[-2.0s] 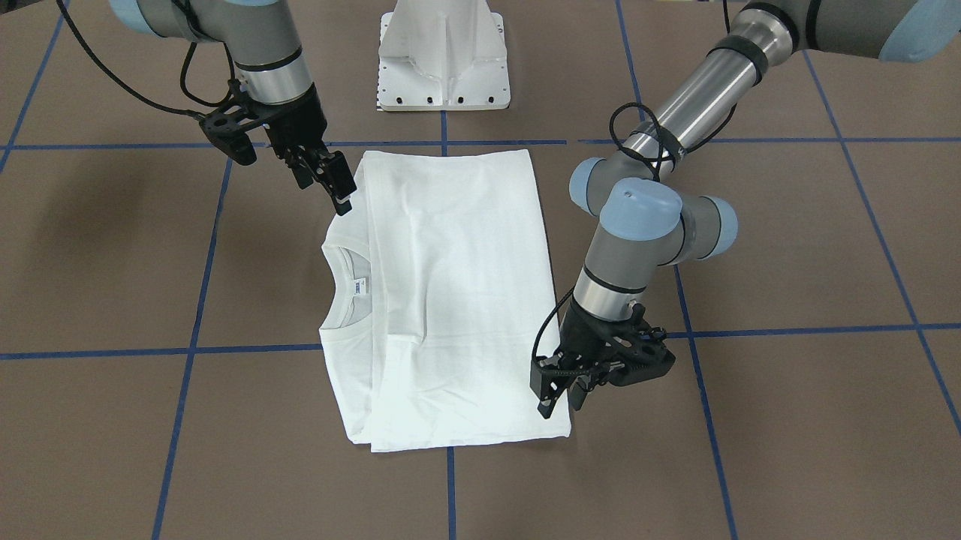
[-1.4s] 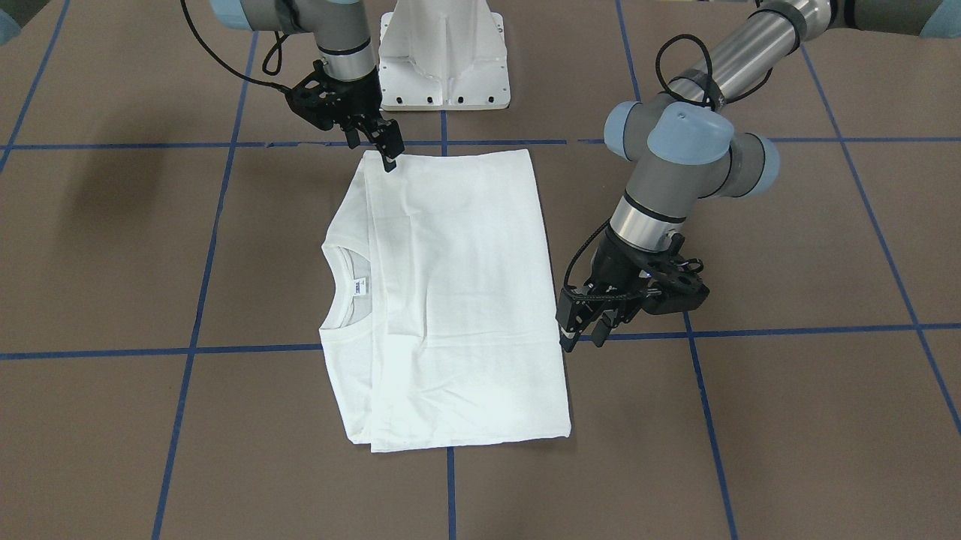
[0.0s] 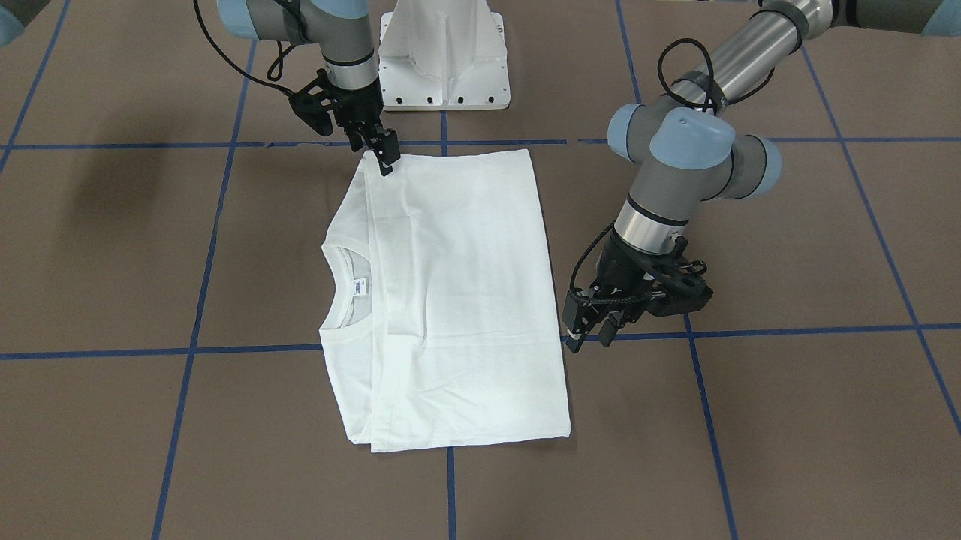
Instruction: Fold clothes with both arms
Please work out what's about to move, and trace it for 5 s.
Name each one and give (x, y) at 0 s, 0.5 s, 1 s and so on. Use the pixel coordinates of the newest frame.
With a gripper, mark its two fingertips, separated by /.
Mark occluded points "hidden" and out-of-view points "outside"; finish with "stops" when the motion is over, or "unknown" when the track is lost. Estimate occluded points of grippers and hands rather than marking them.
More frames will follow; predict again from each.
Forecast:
white T-shirt: (446, 301) (445, 297) (444, 293) (442, 289) (440, 285) (438, 281) (438, 280) (436, 276) (432, 266) (430, 268) (429, 276)
robot's left gripper: (602, 345)/(573, 350) (604, 344)/(575, 349) (602, 341)/(573, 346) (564, 277)/(536, 281) (528, 171)/(504, 177) (529, 140)/(505, 149) (532, 137)/(511, 147) (525, 140)/(513, 145) (514, 132)/(513, 133) (502, 87)/(502, 87) (496, 114)/(495, 114)
robot's right gripper: (385, 176)/(360, 154) (382, 176)/(365, 161) (378, 163)/(377, 162) (383, 144)/(381, 143) (377, 141)/(376, 140) (376, 139)/(375, 138) (374, 139)/(373, 138) (375, 136)/(374, 135) (375, 132)/(373, 131) (370, 104)/(369, 103) (364, 121)/(363, 120)

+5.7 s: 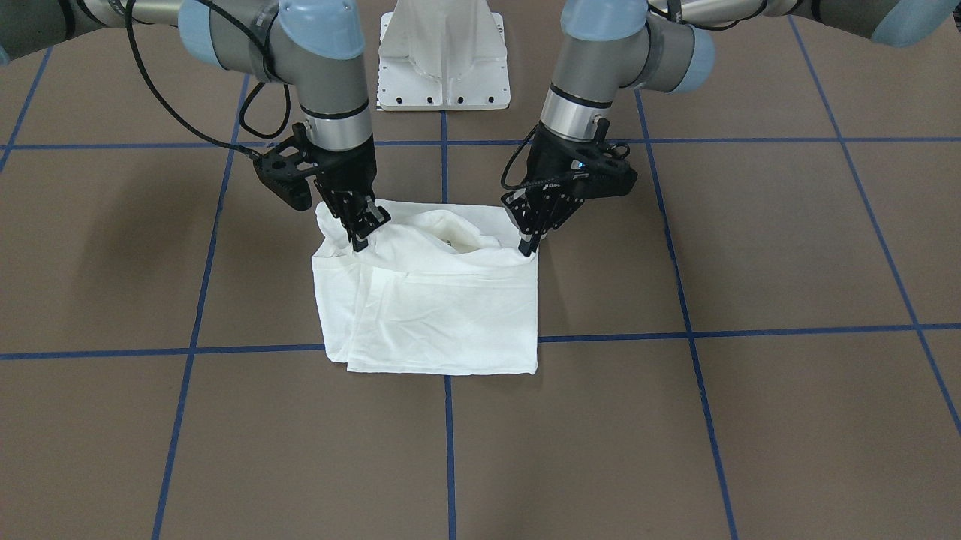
robot's left gripper: (527, 253)/(526, 253) (537, 339)/(536, 340) (590, 379)/(561, 385) (647, 340)/(615, 336) (774, 286)/(733, 273) (920, 253)/(868, 237) outside/(929, 201) outside outside stops
robot's right gripper: (360, 244)/(358, 243) (356, 324)/(350, 319) (288, 411)/(249, 386) (142, 389)/(82, 372) outside outside outside outside stops

